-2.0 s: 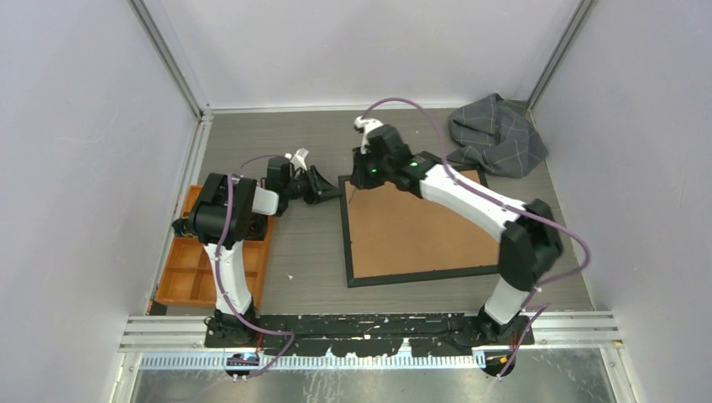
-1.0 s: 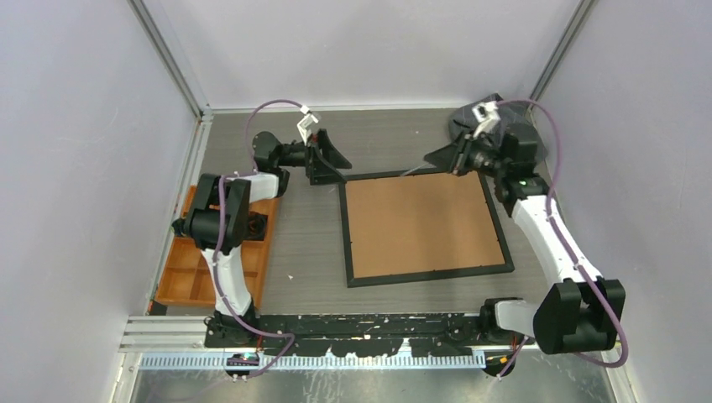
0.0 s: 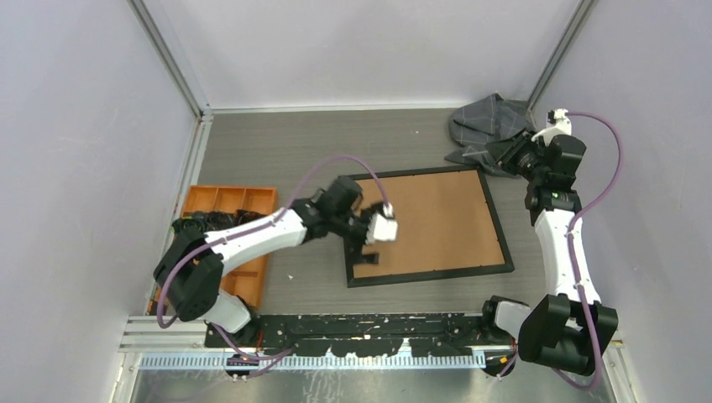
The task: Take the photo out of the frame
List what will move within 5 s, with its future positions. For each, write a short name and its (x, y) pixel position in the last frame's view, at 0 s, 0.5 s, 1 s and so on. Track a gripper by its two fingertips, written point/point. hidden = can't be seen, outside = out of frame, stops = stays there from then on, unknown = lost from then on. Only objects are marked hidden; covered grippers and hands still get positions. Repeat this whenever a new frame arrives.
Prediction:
black picture frame with brown backing: (419, 224) (419, 224) (419, 223) (418, 223) (409, 218) (392, 210) stops
thin screwdriver: (489, 151) (513, 153) (508, 164) (503, 176) (492, 169) (476, 147) (404, 175) (362, 204) (359, 214) (356, 221) (352, 224)
robot's left gripper: (383, 227)/(378, 261) (411, 253)/(404, 285) (416, 247)/(415, 279) (414, 248)/(415, 280) (404, 237)/(410, 267) (391, 209)/(397, 240) (328, 216)/(336, 246) (322, 215)/(325, 247) stops
robot's right gripper: (489, 145)/(493, 147) (512, 148)/(516, 151) (524, 156)/(528, 159) (509, 183)/(514, 186) (470, 164)/(475, 165) (471, 142)/(477, 143) (403, 169)/(407, 169) (356, 206)/(360, 206) (358, 213)/(361, 212) (354, 219)/(357, 219) (350, 221)/(353, 221)

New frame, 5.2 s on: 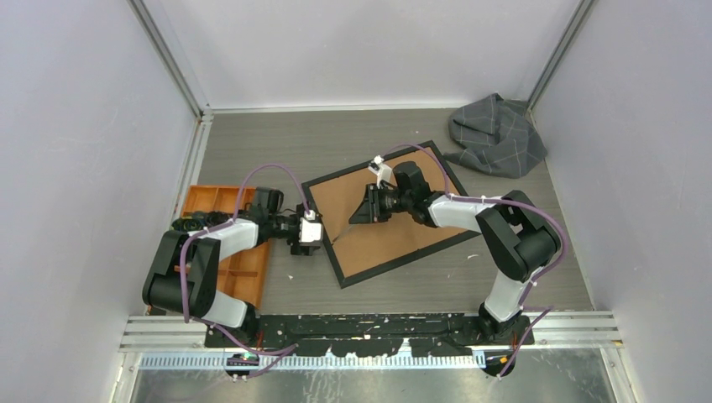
black picture frame with brown backing: (390, 209) (390, 209) (390, 209) (391, 209) (393, 207) (395, 205) (395, 205) (395, 203) (396, 199) stops
thin screwdriver: (350, 225) (351, 226) (351, 227) (353, 227) (355, 226) (357, 225) (353, 228) (353, 227) (352, 227) (354, 225) (391, 199)
robot's left gripper: (322, 217)/(320, 246) (325, 221)/(323, 248) (327, 225)/(325, 246) (328, 227)/(326, 245) (330, 226)/(328, 244) (331, 226)/(330, 241) (332, 226)/(331, 241) (333, 224)/(333, 239) (335, 222)/(335, 237) (335, 221)/(335, 236) (325, 207)/(327, 217)
robot's right gripper: (350, 222)/(353, 222) (351, 223)/(354, 223) (351, 224)/(354, 224) (352, 225)/(354, 224) (356, 223)/(359, 223) (357, 223)/(360, 222) (350, 228)/(353, 225) (353, 223)/(356, 222) (348, 227)/(352, 224) (346, 229)/(350, 226) (372, 206)/(375, 204)

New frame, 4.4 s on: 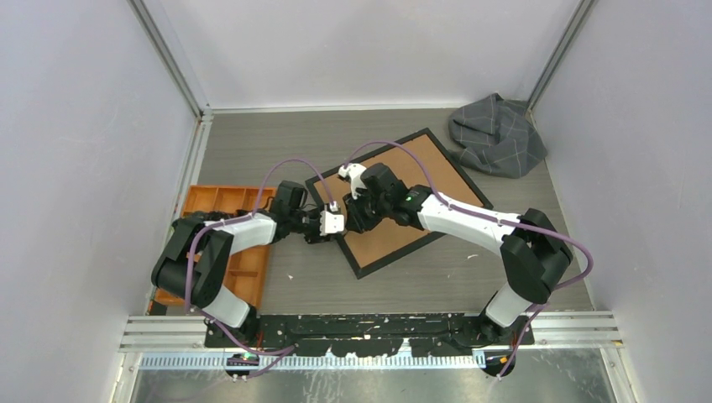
black picture frame with brown backing: (397, 197) (397, 197) (397, 196) (397, 196) (397, 196) (395, 202) (392, 210) (390, 214) (388, 217) (386, 215) (383, 212)
thin screwdriver: (349, 228) (386, 202) (424, 176) (444, 180) (446, 182) (463, 184) (482, 186) (482, 188) (480, 187) (475, 176) (471, 167)
robot's left gripper: (335, 221)/(335, 236) (328, 213)/(329, 222) (325, 155)/(334, 174) (331, 146)/(342, 162) (331, 162)/(342, 173) (330, 173)/(335, 177) (320, 193)/(323, 194) (319, 206)/(322, 207) (318, 216)/(323, 216) (321, 228)/(326, 228) (327, 226)/(331, 227)
robot's right gripper: (346, 229)/(350, 226) (364, 215)/(367, 213) (419, 169)/(424, 168) (442, 179)/(446, 179) (446, 178)/(450, 178) (447, 178)/(452, 177) (488, 187)/(494, 188) (491, 205)/(497, 206) (475, 187)/(480, 189) (462, 168)/(466, 170) (469, 158)/(474, 160)

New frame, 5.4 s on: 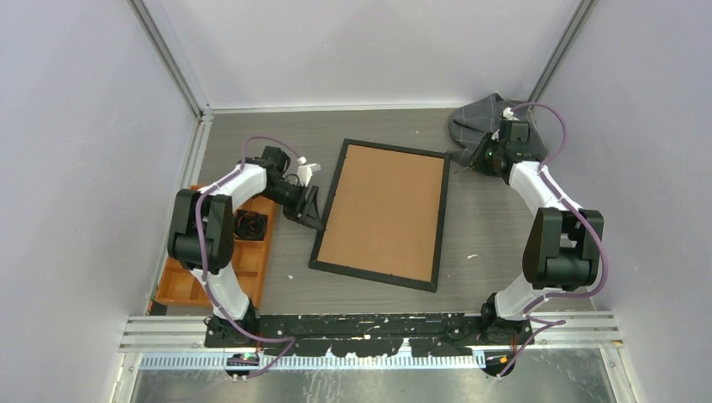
black picture frame with brown backing: (383, 212) (384, 210) (385, 207) (386, 203) (391, 200) (396, 200) stops
thin screwdriver: (468, 166) (460, 164) (447, 156) (439, 151) (424, 168) (391, 212) (381, 219) (377, 225) stops
robot's left gripper: (314, 226)/(322, 227) (318, 235)/(328, 235) (329, 244)/(344, 244) (334, 243)/(348, 243) (345, 243)/(356, 246) (348, 245)/(358, 247) (338, 231)/(350, 233) (338, 218)/(353, 218) (339, 218)/(350, 217) stops
robot's right gripper: (467, 164)/(472, 166) (460, 169)/(465, 171) (436, 151)/(441, 152) (441, 145)/(445, 146) (430, 158)/(435, 159) (388, 209)/(392, 210) (381, 216)/(384, 216) (378, 223)/(380, 223) stops

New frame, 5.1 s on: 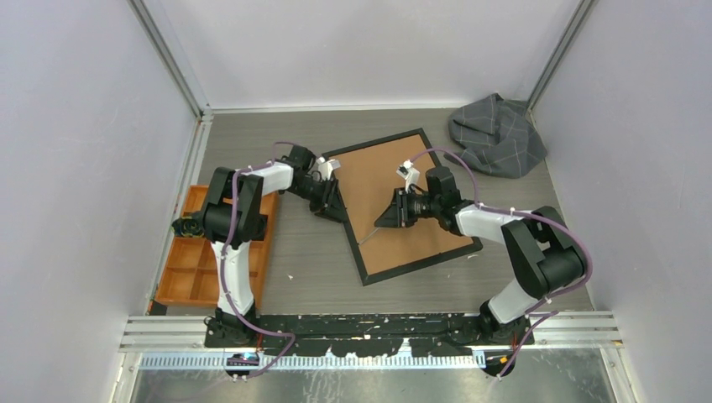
thin screwdriver: (377, 228) (367, 226) (362, 232) (354, 230) (377, 193) (382, 190) (387, 187) (390, 189) (391, 195) (388, 206) (386, 216)
robot's left gripper: (343, 221)/(347, 220) (343, 221)/(347, 220) (343, 226)/(347, 224) (342, 226)/(347, 224) (335, 180)/(349, 185) (370, 196)/(368, 206) (374, 207)/(372, 209) (370, 199)/(370, 199) (367, 218)/(367, 218) (364, 227)/(364, 227) (364, 229)/(364, 229)
robot's right gripper: (375, 224)/(378, 224) (364, 222)/(367, 220) (358, 228)/(361, 225) (351, 223)/(354, 221) (378, 184)/(380, 183) (382, 175)/(383, 175) (383, 180)/(385, 179) (386, 191)/(392, 186) (388, 198)/(396, 194) (387, 205)/(395, 200) (384, 216)/(390, 212)

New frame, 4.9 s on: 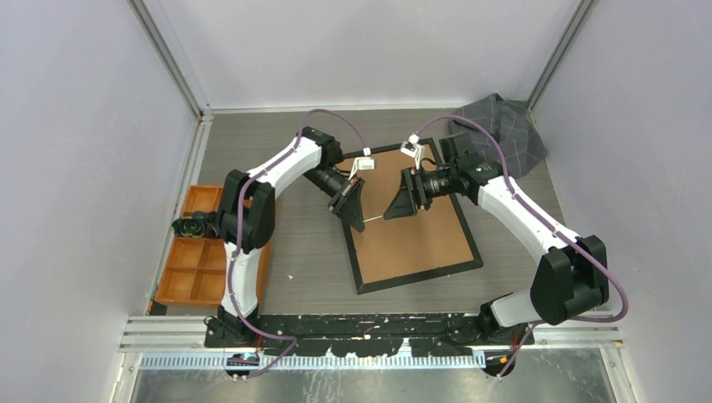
thin screwdriver: (386, 216) (384, 217) (382, 219) (386, 218) (383, 238) (381, 245) (379, 242) (379, 237) (381, 237) (400, 223) (423, 205)
robot's left gripper: (364, 229)/(364, 229) (363, 230)/(363, 230) (363, 229)/(362, 231) (333, 204)/(340, 220) (340, 226)/(351, 238) (346, 225)/(355, 236) (344, 223)/(353, 233) (342, 227)/(352, 234) (343, 228)/(353, 232) (328, 191)/(344, 201) (332, 132)/(349, 150)
robot's right gripper: (384, 216)/(391, 212) (379, 221)/(384, 218) (380, 219)/(382, 218) (388, 220)/(390, 220) (382, 245)/(385, 245) (380, 241)/(383, 241) (381, 240)/(383, 240) (380, 235)/(383, 235) (381, 236)/(384, 236) (422, 195)/(425, 195) (447, 187)/(451, 187)

